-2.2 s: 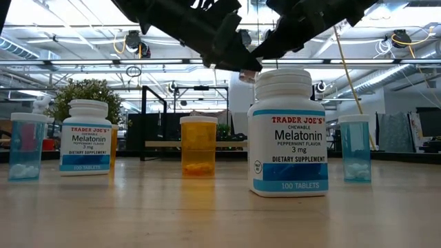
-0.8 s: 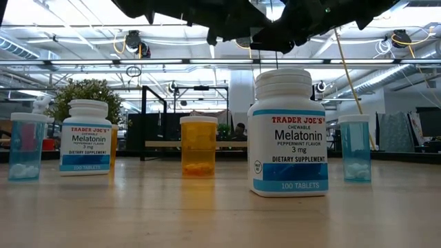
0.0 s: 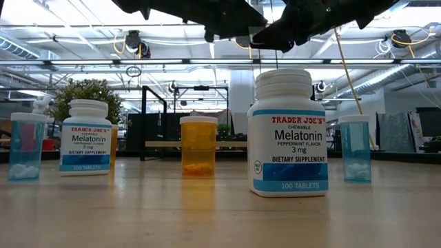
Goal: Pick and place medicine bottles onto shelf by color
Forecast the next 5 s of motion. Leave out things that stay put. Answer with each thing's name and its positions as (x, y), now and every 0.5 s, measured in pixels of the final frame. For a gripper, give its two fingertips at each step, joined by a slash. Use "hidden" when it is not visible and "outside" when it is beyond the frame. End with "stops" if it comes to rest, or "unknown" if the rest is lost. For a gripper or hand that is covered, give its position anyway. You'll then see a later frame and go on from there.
clear pill bottle with white cap: (257, 26) (258, 30) (258, 28) (258, 29) (258, 29) (258, 29) (250, 40) (231, 68) (213, 96) (205, 105) (202, 109)
robot's left gripper: (259, 26)/(267, 18) (248, 14)/(258, 0) (250, 6)/outside (252, 18)/(258, 6) (260, 24)/(267, 14) (260, 24)/(264, 18) (257, 29)/(261, 24) (238, 57)/(239, 55) (218, 87)/(219, 85) (209, 104)/(208, 103) (207, 104)/(205, 104)
robot's right gripper: (253, 42)/(251, 47) (254, 45)/(252, 50) (253, 43)/(251, 48) (253, 44)/(251, 48) (253, 45)/(251, 49) (253, 44)/(251, 49) (254, 44)/(251, 50) (269, 44)/(264, 51) (280, 45)/(274, 52) (284, 60)/(277, 64) (283, 64)/(276, 68)

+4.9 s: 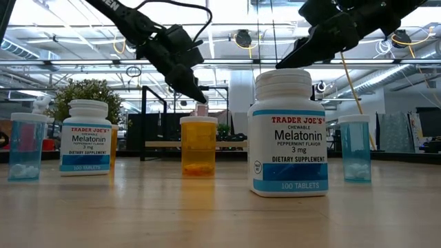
robot's left gripper: (207, 102)/(206, 102) (205, 113)/(203, 114) (201, 119)/(199, 120) (196, 122)/(195, 123) (195, 123)/(194, 124) (193, 124)/(192, 125) (196, 119)/(195, 122) (194, 58)/(197, 57) (172, 48)/(175, 45) (160, 47)/(163, 43) (160, 46)/(163, 42)
robot's right gripper: (283, 64)/(276, 68) (282, 63)/(276, 67) (280, 60)/(274, 63) (280, 59)/(273, 63) (280, 59)/(273, 63) (280, 59)/(273, 63) (279, 58)/(273, 62) (268, 46)/(268, 51) (212, 32)/(216, 37) (188, 94)/(192, 96) (199, 127)/(203, 128)

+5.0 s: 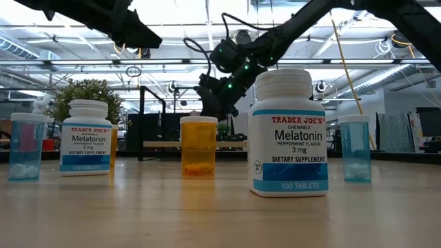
robot's left gripper: (160, 46)/(163, 42) (161, 45)/(163, 41) (161, 45)/(163, 41) (162, 42)/(164, 38) (162, 42)/(164, 38) (163, 39)/(165, 34) stops
robot's right gripper: (199, 127)/(203, 128) (194, 123)/(198, 124) (192, 121)/(197, 122) (193, 120)/(198, 122) (190, 124)/(196, 125) (190, 126)/(195, 127) (187, 119)/(192, 120) (182, 106)/(191, 107) (180, 110)/(189, 113) (179, 119)/(190, 121) (177, 119)/(184, 120)

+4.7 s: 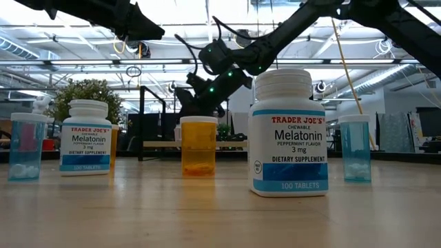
robot's right gripper: (177, 121)/(187, 123) (177, 119)/(182, 120) (179, 114)/(183, 117) (179, 111)/(181, 113) (179, 110)/(180, 111) (182, 117)/(183, 118) (181, 116)/(183, 117) (183, 119)/(186, 121) (185, 122)/(189, 123) (190, 127)/(194, 127) (194, 127)/(198, 127)

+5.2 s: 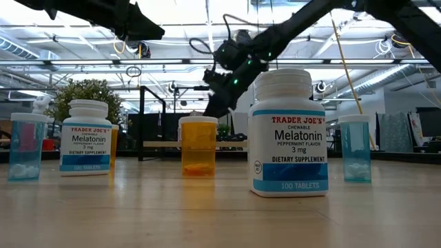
robot's left gripper: (163, 37)/(166, 33) (167, 24)/(168, 16) (181, 27)/(182, 18) (188, 19)/(187, 4) (139, 36)/(129, 12) (68, 63)/(49, 39) (76, 71)/(66, 56) (92, 86)/(93, 80) (109, 110)/(117, 109) (104, 117)/(121, 118) (99, 128)/(113, 131)
robot's right gripper: (202, 121)/(206, 122) (234, 71)/(234, 75) (293, 29)/(288, 39) (316, 15)/(306, 26) (316, 17)/(306, 29) (316, 19)/(306, 31) stops

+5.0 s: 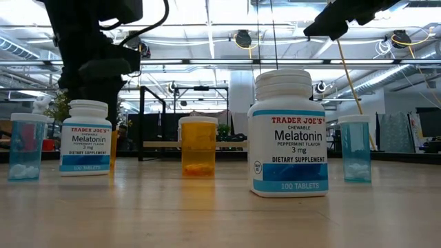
orange pill bottle: (106, 146) (106, 146) (109, 145) (121, 136) (162, 94) (193, 51) (198, 52) (208, 72) (213, 94) (213, 113) (211, 124)
robot's left gripper: (99, 128)/(113, 131) (100, 129)/(108, 131) (106, 134)/(113, 135) (112, 131)/(117, 132) (163, 90)/(167, 86) (194, 39)/(199, 34) (192, 42)/(198, 37) (208, 70)/(214, 69) (212, 89)/(217, 88) (212, 111)/(217, 110) (210, 115)/(215, 115)
robot's right gripper: (315, 22)/(305, 33) (315, 22)/(305, 33) (315, 22)/(305, 34) (315, 22)/(305, 33) (315, 23)/(305, 33) (307, 33)/(300, 36) (293, 23)/(289, 24) (292, 26)/(289, 26) (294, 30)/(290, 29) stops

